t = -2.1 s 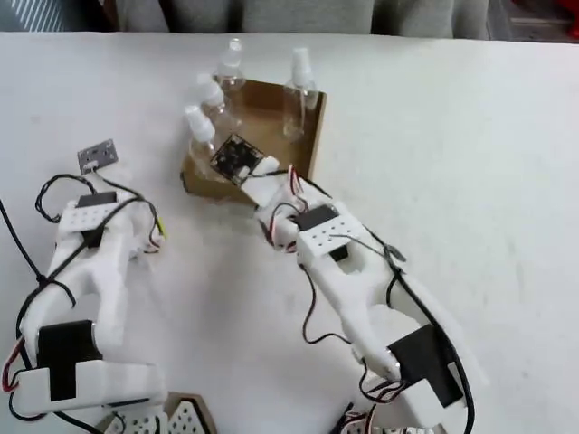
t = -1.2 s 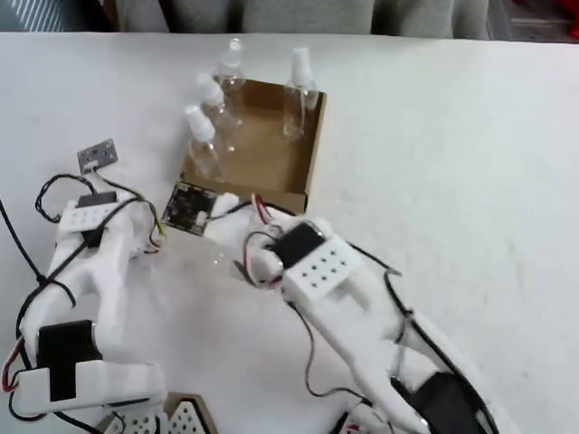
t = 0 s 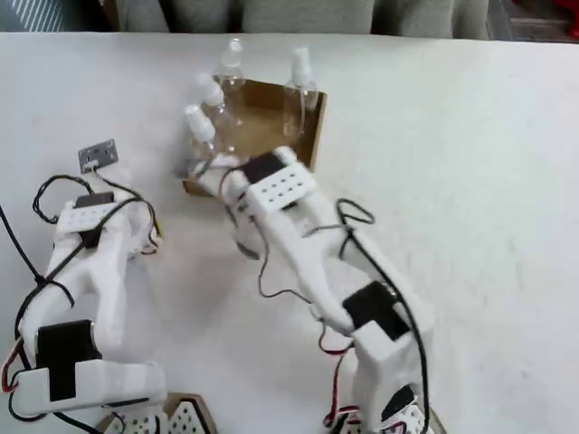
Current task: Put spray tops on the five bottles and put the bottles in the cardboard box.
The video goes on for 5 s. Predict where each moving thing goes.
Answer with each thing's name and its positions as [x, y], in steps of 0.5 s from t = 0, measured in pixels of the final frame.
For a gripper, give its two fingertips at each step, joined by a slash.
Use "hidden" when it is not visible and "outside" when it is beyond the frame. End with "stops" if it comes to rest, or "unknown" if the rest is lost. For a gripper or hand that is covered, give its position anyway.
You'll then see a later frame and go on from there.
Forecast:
clear plastic bottle: [279, 260] [356, 262] [460, 306] hidden hidden hidden hidden hidden hidden hidden hidden
right gripper: [244, 253]/[263, 226] [319, 259]/[350, 239] [436, 295]/[471, 298] [466, 312]/[499, 318] [480, 314]/[510, 323] [482, 308]/[510, 319] [483, 306]/[512, 317] [485, 306]/[514, 314] [487, 307]/[516, 312] [475, 295]/[507, 301] [463, 284]/[498, 291]

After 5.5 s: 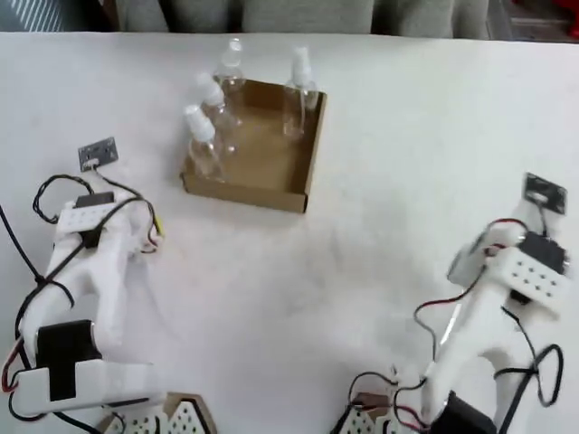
clear plastic bottle: [470, 295] [415, 193] [327, 203] [291, 230] [291, 230] [291, 230] [291, 230] [292, 231] [292, 232] [292, 233] [297, 231]
white spray top: [136, 259] hidden [148, 75] [196, 23] [237, 73] [278, 122] [275, 119] [286, 134] [291, 158] [295, 183] [303, 201]
left gripper: [123, 254]/[145, 250] [115, 182]/[142, 177] [128, 64]/[166, 57] [170, 10]/[224, 11] [217, 57]/[266, 65] [263, 105]/[308, 119] [260, 100]/[305, 115] [274, 117]/[314, 131] [277, 138]/[319, 157] [276, 160]/[323, 185] [261, 177]/[314, 206]
right gripper: [451, 273]/[489, 280] [384, 181]/[432, 176] [292, 194]/[331, 172] [259, 217]/[290, 196] [259, 217]/[290, 197] [259, 217]/[290, 198] [259, 218]/[290, 200] [259, 218]/[291, 199] [259, 218]/[292, 199] [259, 219]/[292, 200] [264, 215]/[300, 197]

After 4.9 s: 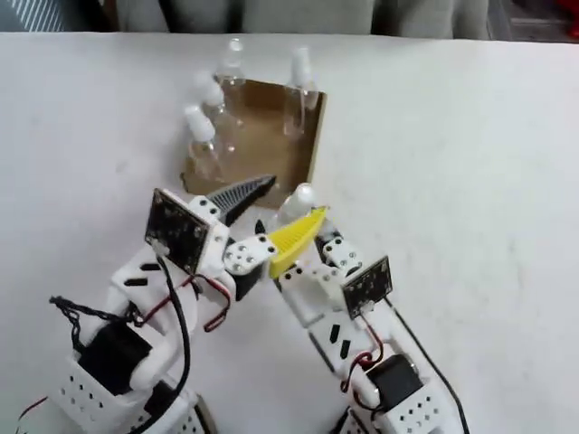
clear plastic bottle: [292, 233] [317, 223] [324, 212] [318, 168] [291, 137] [289, 135] [291, 135] [289, 137] [287, 140] [286, 143] [287, 145]
white spray top: [298, 203] [325, 192] [338, 185] [333, 141] [301, 105] [298, 105] [298, 106] [295, 106] [291, 108] stops
left gripper: [275, 177]/[326, 208] [207, 175]/[265, 198] [177, 196]/[186, 201] [190, 220]/[196, 222] [182, 216]/[189, 218] stops
right gripper: [259, 219]/[292, 200] [287, 201]/[331, 188] [293, 193]/[349, 184] [286, 149]/[340, 140] [265, 117]/[324, 93] [267, 114]/[307, 107] [269, 114]/[307, 107] [268, 115]/[305, 108] [266, 119]/[302, 111] [265, 124]/[303, 113] [265, 128]/[306, 112]

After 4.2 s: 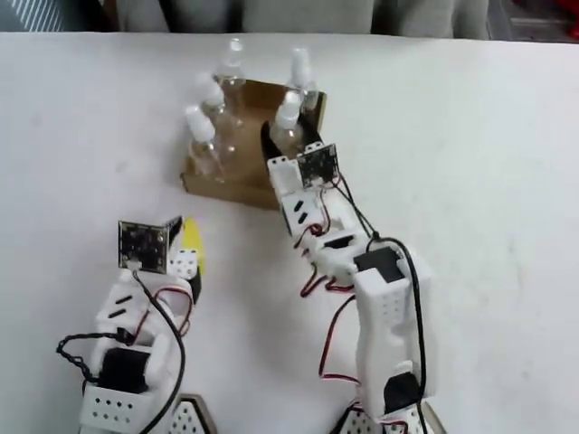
clear plastic bottle: [286, 141] [287, 144] [288, 146] [288, 149] [288, 152] stops
left gripper: [181, 215]/[189, 217] [181, 216]/[189, 218] [181, 218]/[188, 219] [181, 218]/[188, 219] [181, 218]/[188, 219] [181, 218]/[188, 219] [181, 225]/[188, 226] [181, 245]/[190, 247] [182, 270]/[192, 272] [182, 286]/[191, 288] [182, 286]/[191, 288]
right gripper: [266, 121]/[300, 113] [265, 126]/[304, 113] [264, 130]/[308, 112] [269, 132]/[316, 114] [275, 134]/[325, 117] [306, 151]/[336, 142] [350, 175]/[359, 174] [375, 211]/[384, 212] [374, 262]/[383, 263] [371, 297]/[381, 297] [371, 297]/[381, 297]

